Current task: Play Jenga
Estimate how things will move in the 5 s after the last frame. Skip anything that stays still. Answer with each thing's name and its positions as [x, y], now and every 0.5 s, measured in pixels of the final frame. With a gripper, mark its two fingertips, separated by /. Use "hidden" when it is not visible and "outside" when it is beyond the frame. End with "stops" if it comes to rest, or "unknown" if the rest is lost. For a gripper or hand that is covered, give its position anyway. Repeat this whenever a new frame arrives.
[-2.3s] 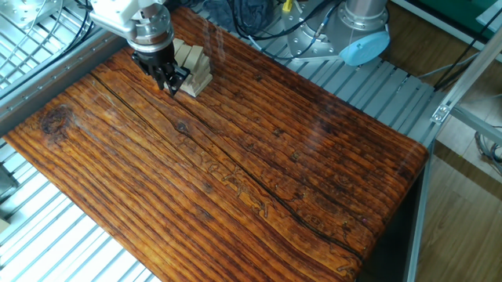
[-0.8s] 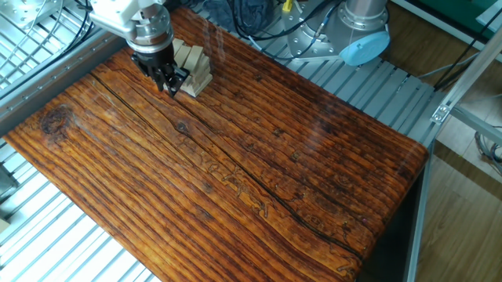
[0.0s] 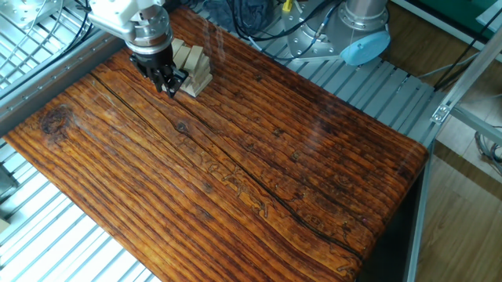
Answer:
wooden Jenga block: [173, 84] [172, 86] [170, 88] [169, 89] [169, 90] [169, 91] [169, 92] stops
wooden Jenga block: [176, 78] [175, 80] [174, 81] [173, 83] [173, 84] [173, 85] [173, 86] stops
gripper: [170, 94]/[164, 91] [169, 96]/[164, 93] [168, 99]/[162, 96] [167, 100]/[162, 97] [167, 101]/[162, 98] [167, 101]/[162, 98] [167, 102]/[161, 99] [166, 104]/[161, 101] stops

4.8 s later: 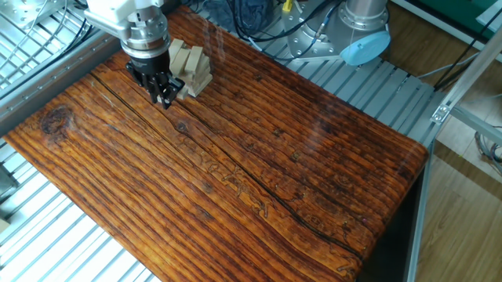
wooden Jenga block: [168, 95] [167, 96] [167, 96] [168, 97] [169, 98] [170, 99] [172, 103] [174, 106] [176, 108] [177, 111] [178, 114]
wooden Jenga block: [173, 89] [173, 89] [173, 89] [173, 89] [174, 89] [177, 89] [178, 93] [180, 96] [181, 98] [182, 100] [183, 102]
wooden Jenga block: [194, 60] [191, 60] [189, 60] [183, 74] [173, 106] [169, 118] stops
wooden Jenga block: [180, 61] [177, 62] [176, 62] [168, 76] [154, 100] [148, 110] stops
wooden Jenga block: [173, 52] [172, 53] [172, 54] [165, 64] [158, 82] [155, 89] hidden hidden hidden hidden hidden
gripper: [165, 106]/[160, 103] [165, 107]/[159, 104] [165, 107]/[159, 104] [165, 108]/[159, 105] [166, 108]/[160, 106] [169, 110]/[163, 107] [171, 113]/[165, 110] [172, 117]/[166, 115] [174, 118]/[168, 116] [175, 120]/[170, 118] [175, 123]/[170, 121]

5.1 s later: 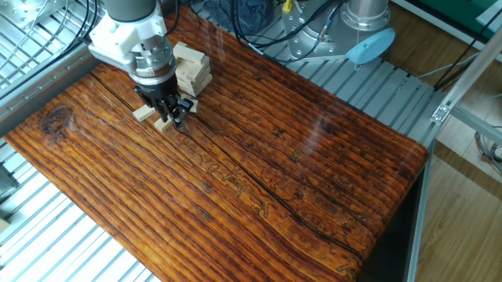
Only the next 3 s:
wooden Jenga block: [178, 114] [178, 118] [177, 122] stops
wooden Jenga block: [183, 103] [183, 107] [183, 111] [182, 113] [191, 122] stops
gripper: [176, 124]/[170, 121] [176, 128]/[171, 126] [175, 132]/[170, 130] [176, 134]/[169, 131] [178, 135]/[165, 129] [172, 132]/[172, 132] [174, 123]/[173, 123]

